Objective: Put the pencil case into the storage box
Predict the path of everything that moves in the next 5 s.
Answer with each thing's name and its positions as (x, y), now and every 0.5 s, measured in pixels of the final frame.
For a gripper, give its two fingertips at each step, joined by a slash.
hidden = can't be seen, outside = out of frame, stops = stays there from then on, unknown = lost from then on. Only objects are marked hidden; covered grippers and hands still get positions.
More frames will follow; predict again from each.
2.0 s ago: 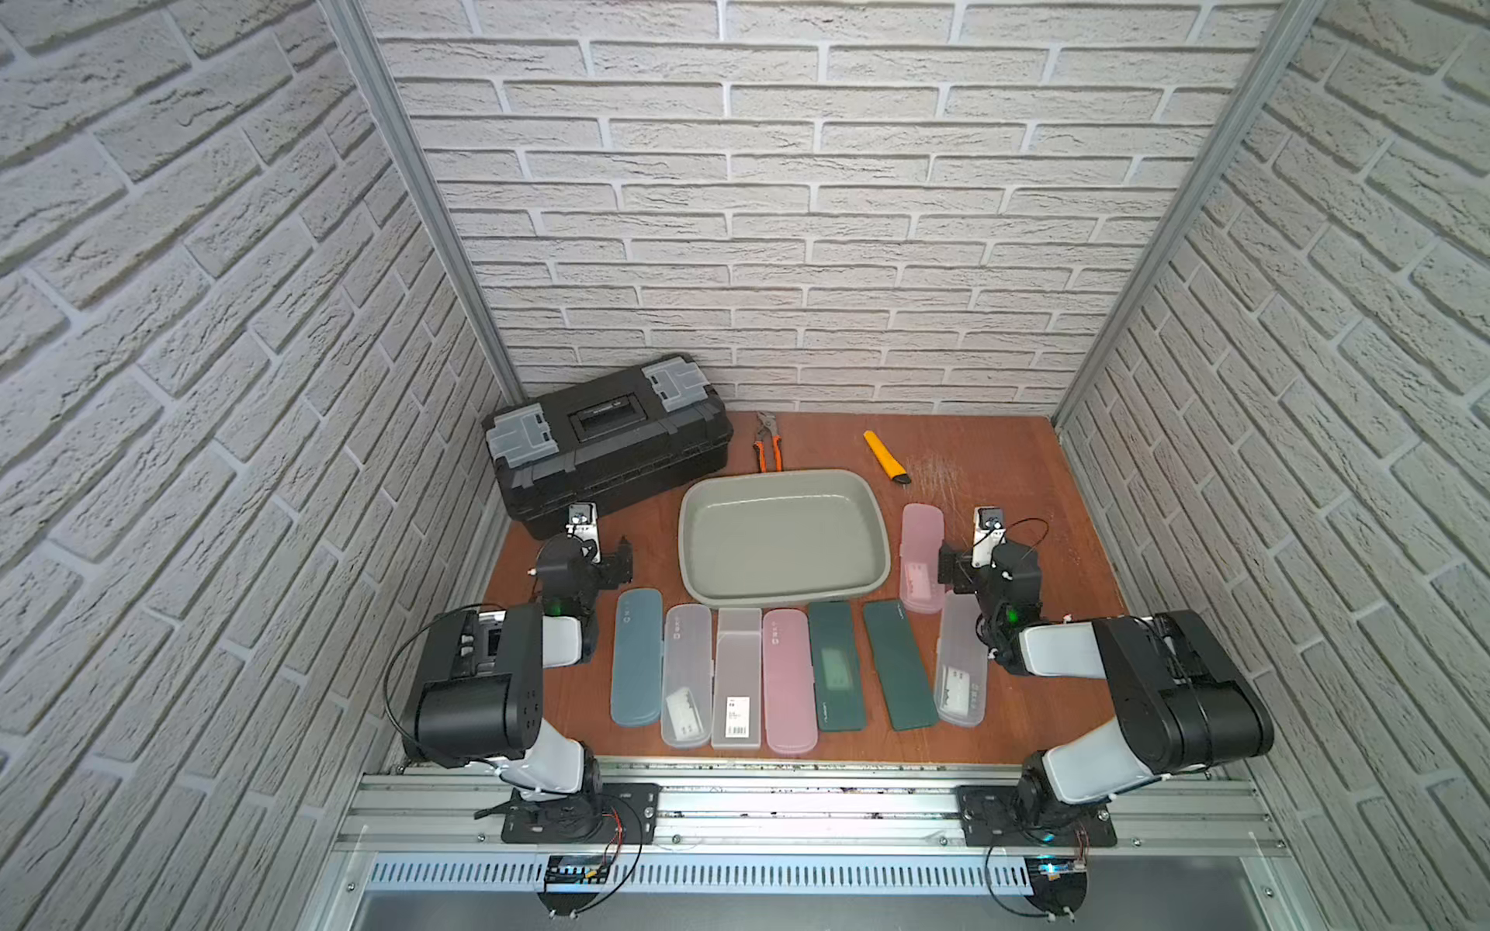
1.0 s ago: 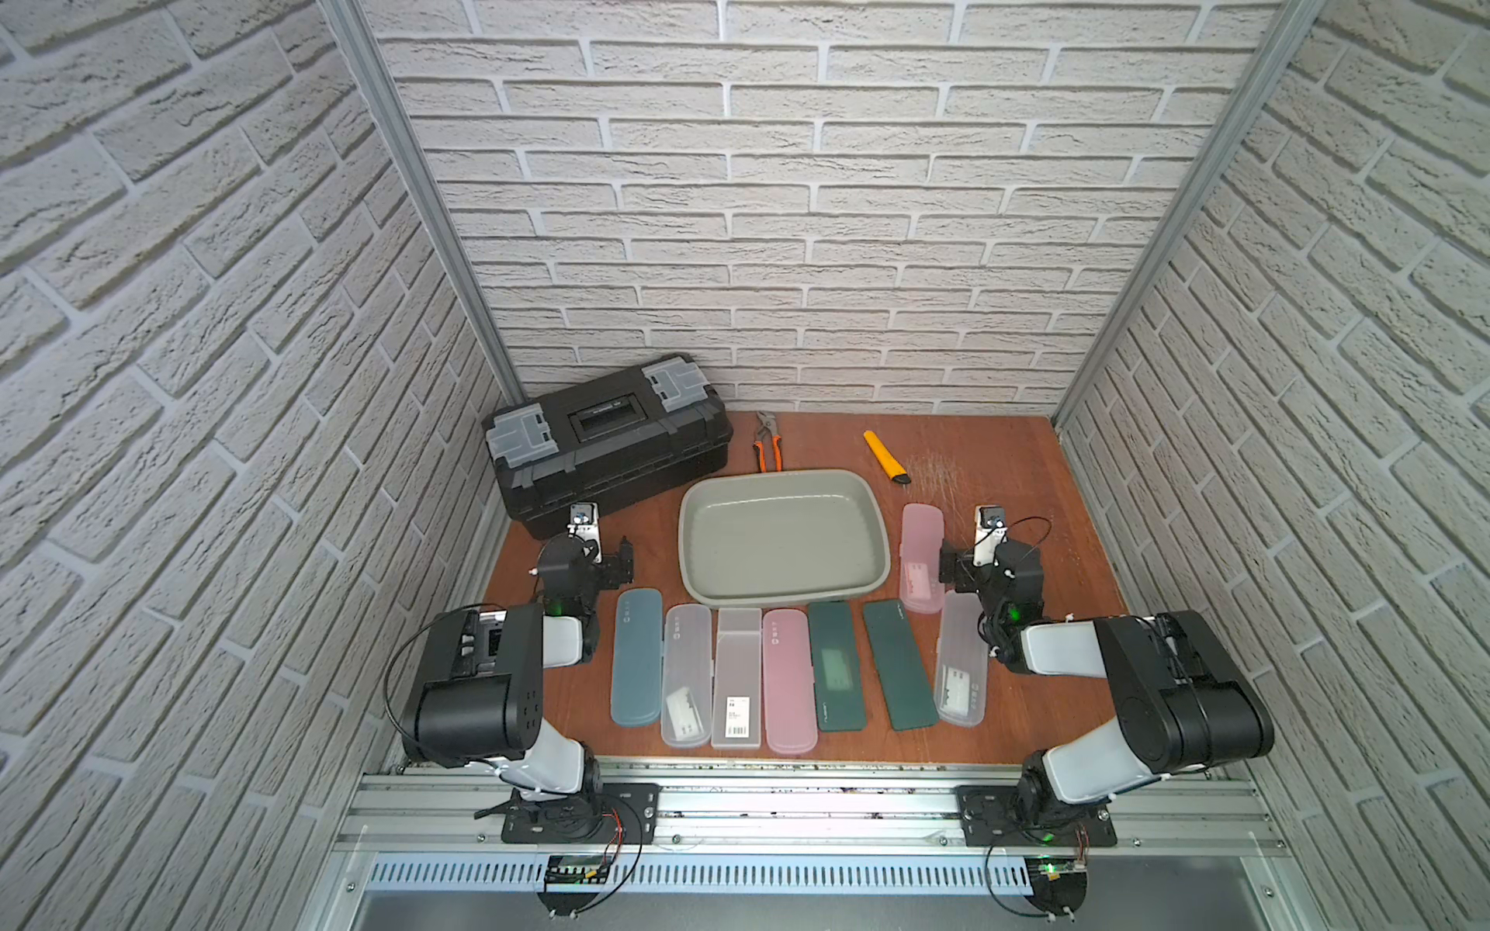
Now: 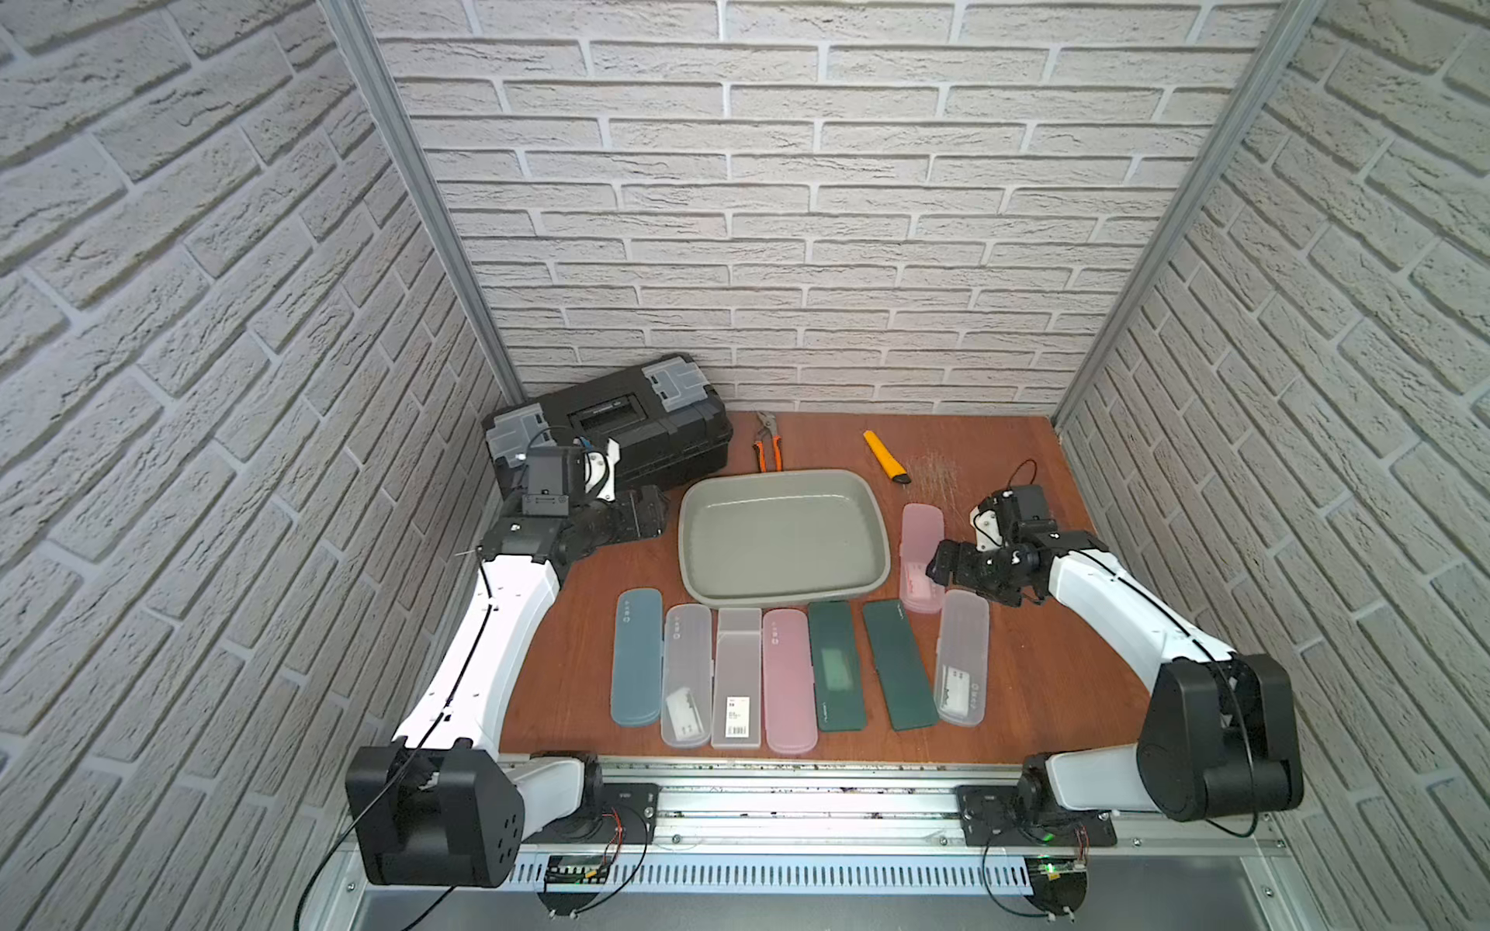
translucent pink pencil case: (922, 556) (922, 556) (922, 556) (922, 556) (924, 554) (938, 486) (866, 479) (844, 499) (838, 516) (840, 525) (838, 534)
robot's left gripper: (618, 514)/(671, 505) (637, 522)/(691, 520) (636, 522)/(690, 521) (643, 525)/(697, 526) (642, 531)/(699, 539) (664, 491)/(719, 503) (727, 508)/(768, 517) (718, 505)/(762, 513) stops
robot's right gripper: (926, 571)/(970, 586) (906, 561)/(948, 573) (898, 565)/(941, 574) (897, 570)/(941, 577) (902, 567)/(940, 573) (914, 505)/(955, 511) (847, 502)/(889, 501) (822, 522)/(862, 520) (817, 533)/(855, 531) stops

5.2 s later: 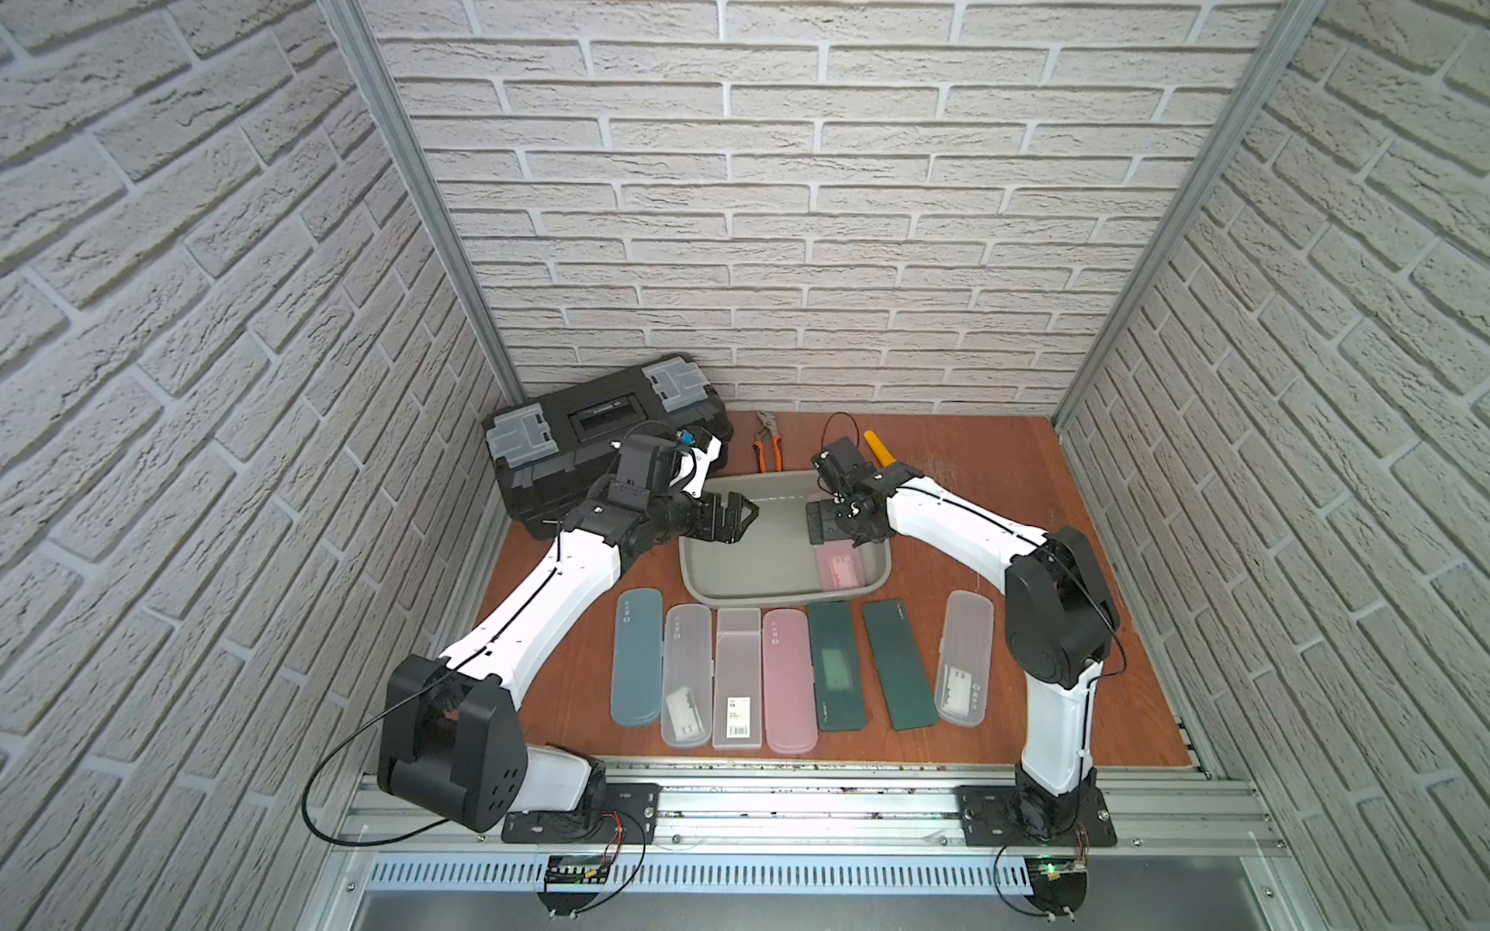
robot's left gripper: (711, 503)/(758, 513) (705, 498)/(753, 508) (702, 496)/(751, 506) (704, 497)/(754, 508) (705, 497)/(754, 508) (707, 498)/(756, 509) (712, 503)/(761, 516) (772, 545)/(816, 566) stops
robot's right gripper: (815, 530)/(863, 527) (808, 509)/(857, 501) (810, 530)/(855, 518) (815, 530)/(860, 516) (808, 544)/(854, 527) (819, 548)/(864, 529) (824, 516)/(875, 501) (934, 578)/(993, 590) (937, 633)/(991, 656) (932, 662)/(987, 685) (934, 669)/(981, 686)

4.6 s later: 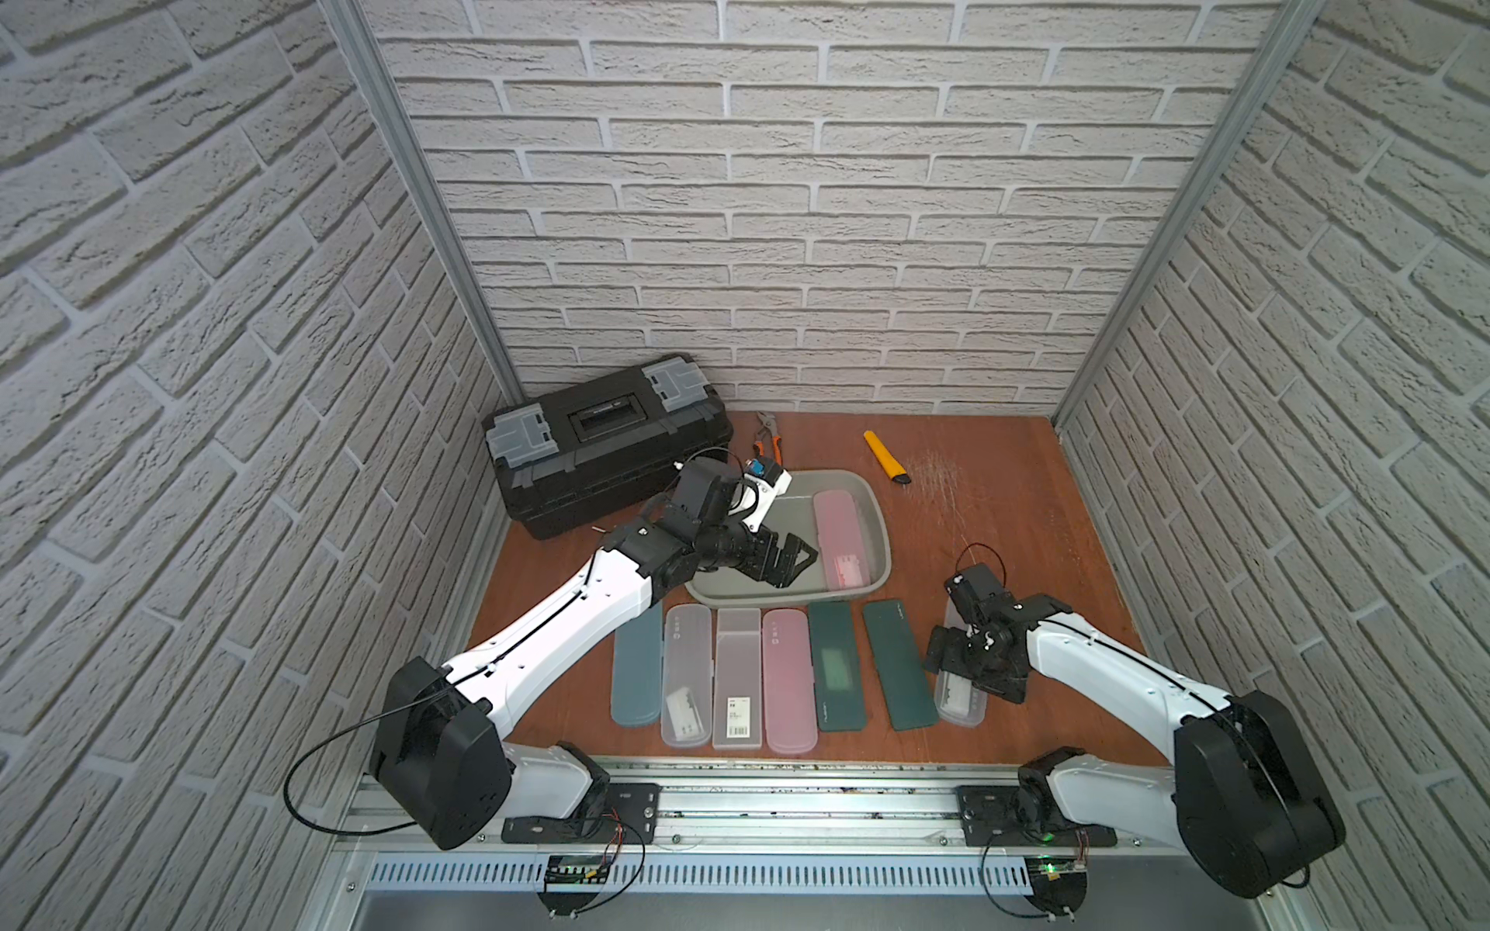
clear frosted pencil case: (964, 659) (965, 654) (966, 623) (956, 545) (873, 491) (812, 496) (797, 517) (797, 530) (797, 536) stops
robot's left gripper: (769, 533)/(815, 556) (772, 534)/(817, 557) (763, 527)/(807, 544) (738, 514)/(780, 520) (718, 512)/(761, 510) (689, 497)/(736, 494) (685, 496)/(733, 493) stops
robot's right gripper: (931, 666)/(985, 688) (936, 668)/(980, 684) (944, 638)/(989, 651) (934, 559)/(980, 568) (844, 499)/(886, 500) (786, 520)/(825, 518) (774, 533)/(813, 533) (774, 539)/(817, 538) (780, 521)/(823, 519) (769, 530)/(812, 524) (778, 537)/(822, 527)

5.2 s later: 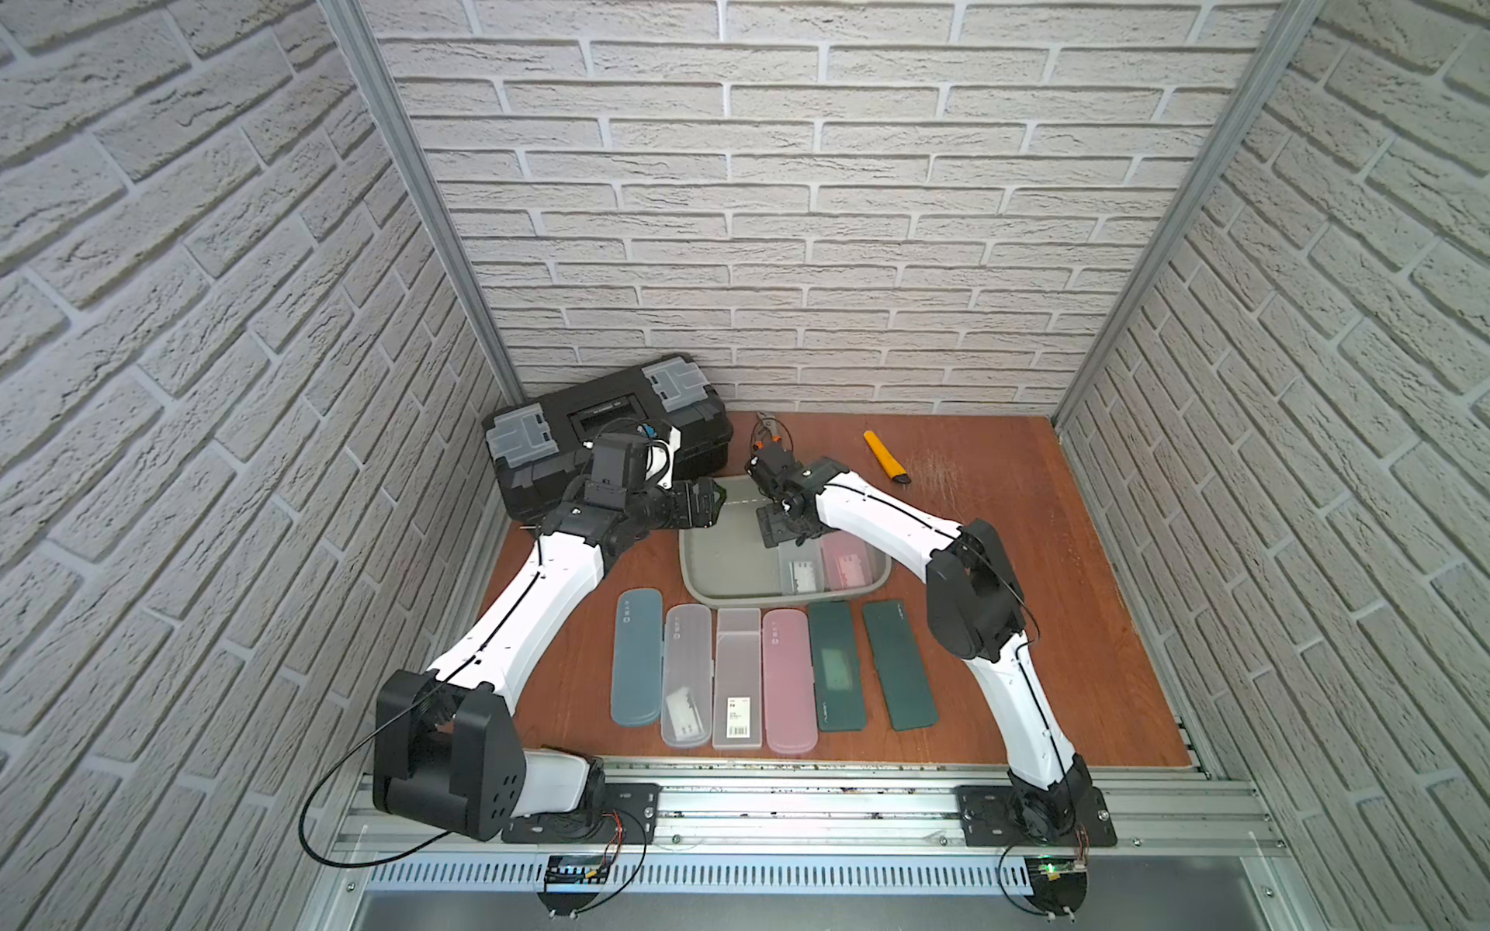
dark green pencil case: (899, 663) (899, 663) (899, 663) (899, 663) (899, 663) (911, 658) (922, 624) (861, 554) (787, 513) (761, 533) (756, 536)
robot's left gripper: (675, 496)/(726, 495) (696, 508)/(749, 517) (708, 601)/(762, 606) (683, 606)/(740, 608) (684, 608)/(741, 608) (687, 609)/(744, 609) (724, 589)/(778, 595) (721, 523)/(763, 525) (699, 519)/(741, 524) (664, 513)/(713, 515) (657, 514)/(708, 515)
robot's right gripper: (776, 531)/(820, 521) (839, 537)/(890, 534) (891, 657)/(942, 656) (888, 689)/(938, 691) (880, 700)/(930, 699) (888, 697)/(930, 698) (912, 672)/(954, 679) (869, 603)/(912, 607) (767, 544)/(807, 542) (744, 561)/(781, 558) (735, 557)/(771, 558)

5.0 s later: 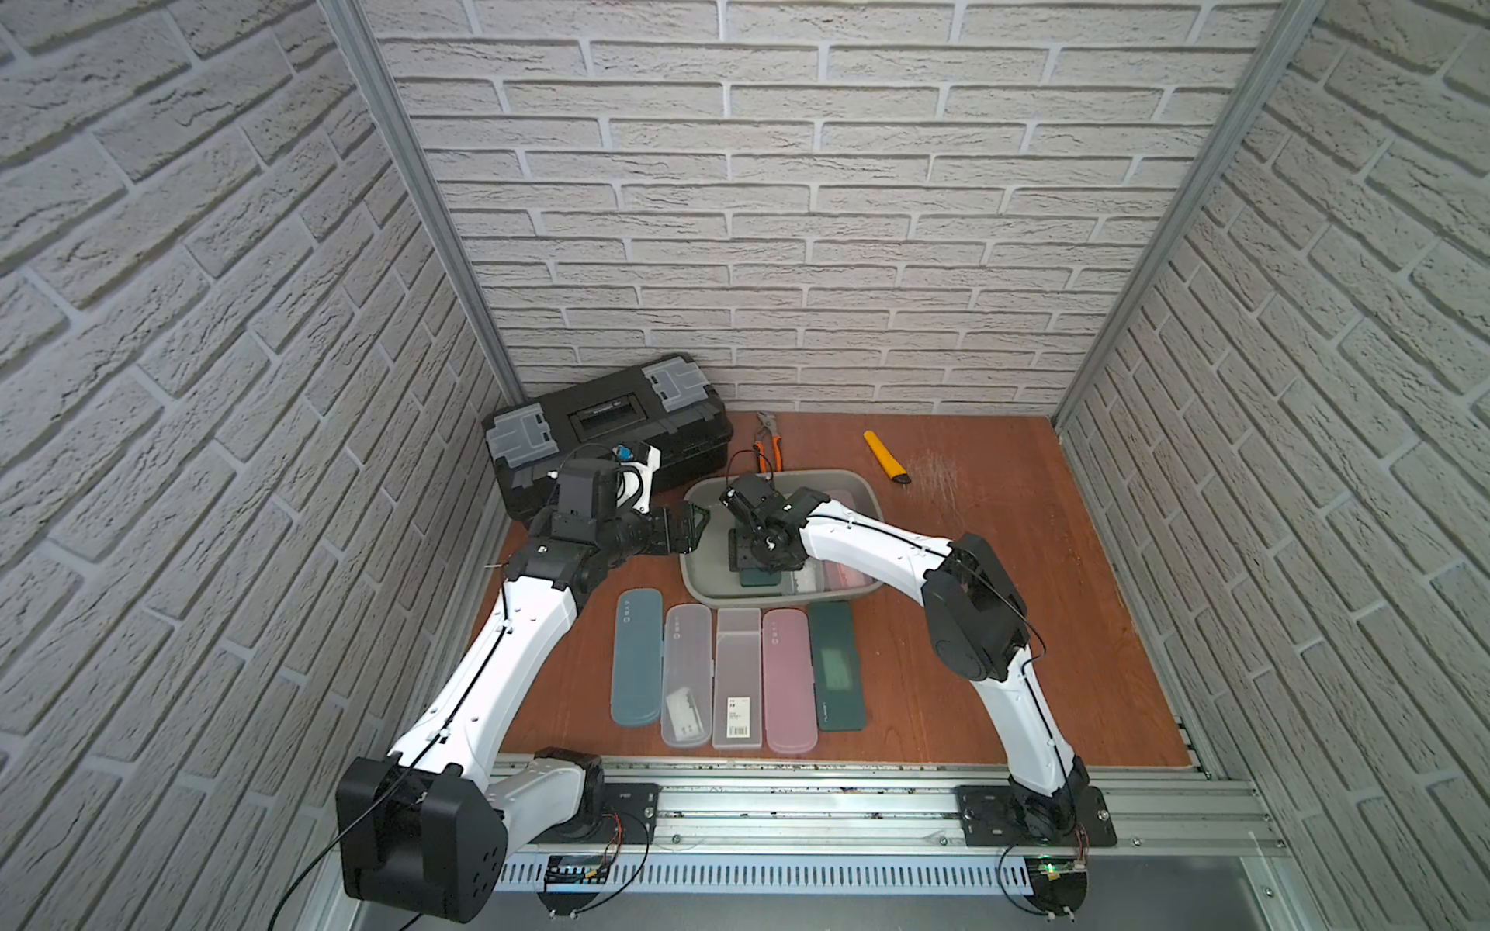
robot's left gripper: (657, 514)/(708, 515) (657, 515)/(708, 516) (644, 513)/(696, 511) (646, 511)/(696, 508) (649, 510)/(698, 508) (677, 533)/(727, 537) (670, 589)/(723, 589) (680, 588)/(736, 588) (671, 577)/(729, 576) (651, 594)/(711, 587) (650, 597)/(710, 588)
robot's right gripper: (737, 558)/(773, 559) (730, 550)/(774, 550) (722, 531)/(767, 524) (728, 546)/(771, 534) (742, 549)/(784, 535) (789, 517)/(839, 511) (841, 650)/(886, 648) (828, 669)/(873, 664) (844, 672)/(891, 666) (813, 689)/(858, 680) (847, 692)/(895, 682)

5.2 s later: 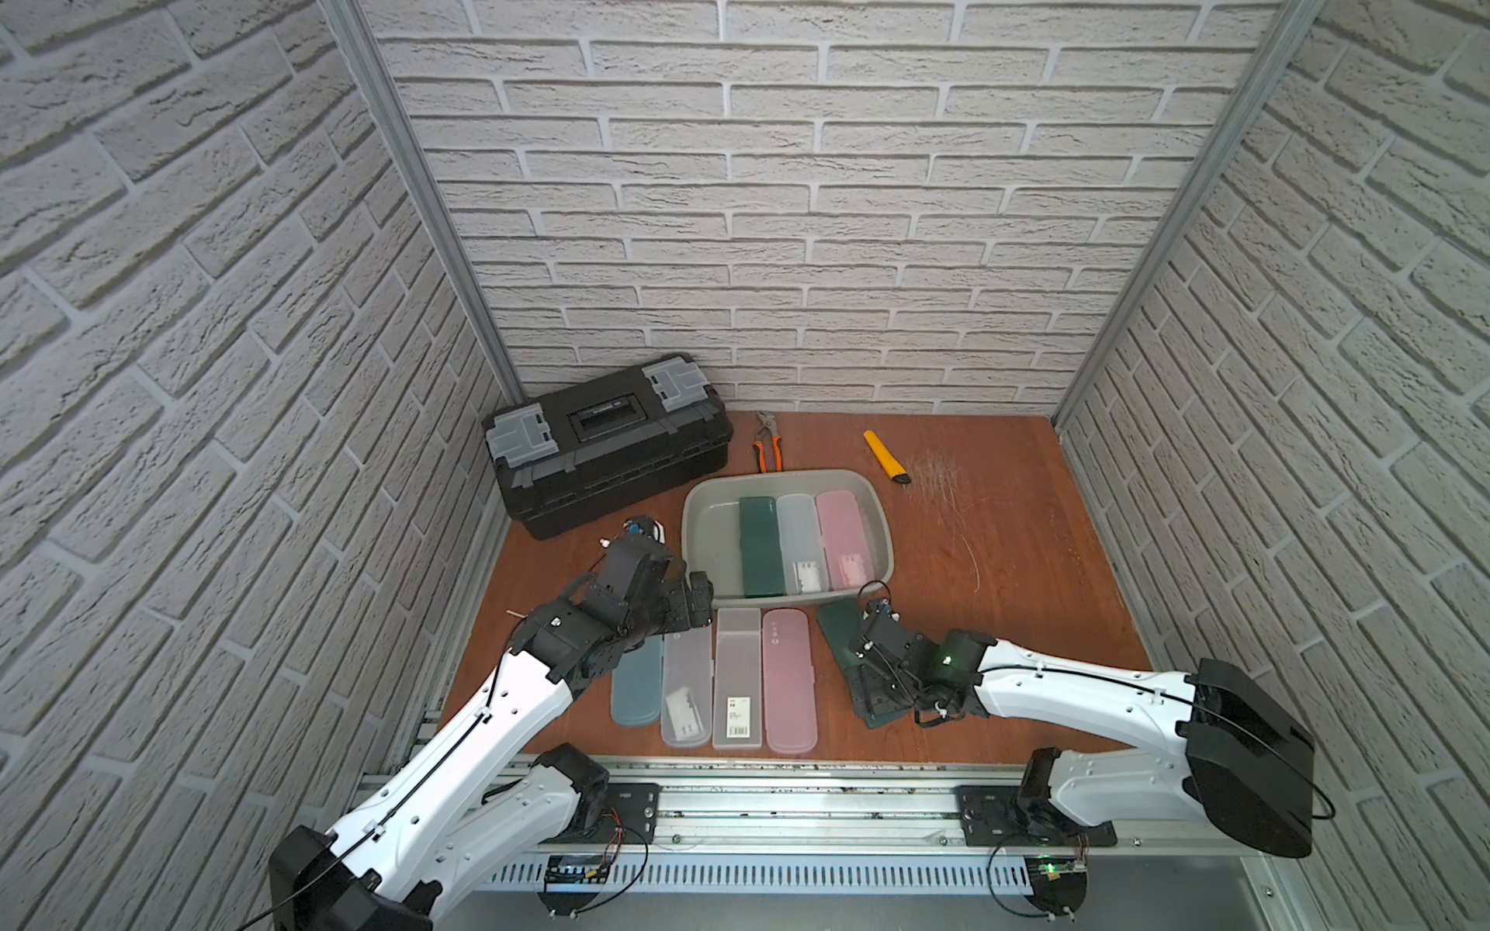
translucent green pencil case with label: (861, 661) (874, 665) (887, 667) (893, 645) (841, 584) (758, 539) (740, 543) (728, 546) stops
robot's left gripper: (650, 598)/(710, 589) (655, 602)/(714, 594) (662, 605)/(722, 599) (676, 582)/(736, 580) (656, 542)/(714, 532) (640, 507)/(690, 496) stops
robot's right gripper: (851, 694)/(901, 682) (855, 703)/(898, 690) (881, 717)/(920, 706) (894, 705)/(932, 700) (824, 623)/(861, 615) (740, 564)/(777, 562) (720, 568)/(756, 570) (705, 563)/(747, 566) (724, 544)/(741, 544) (725, 550)/(736, 549) (727, 526)/(760, 521)

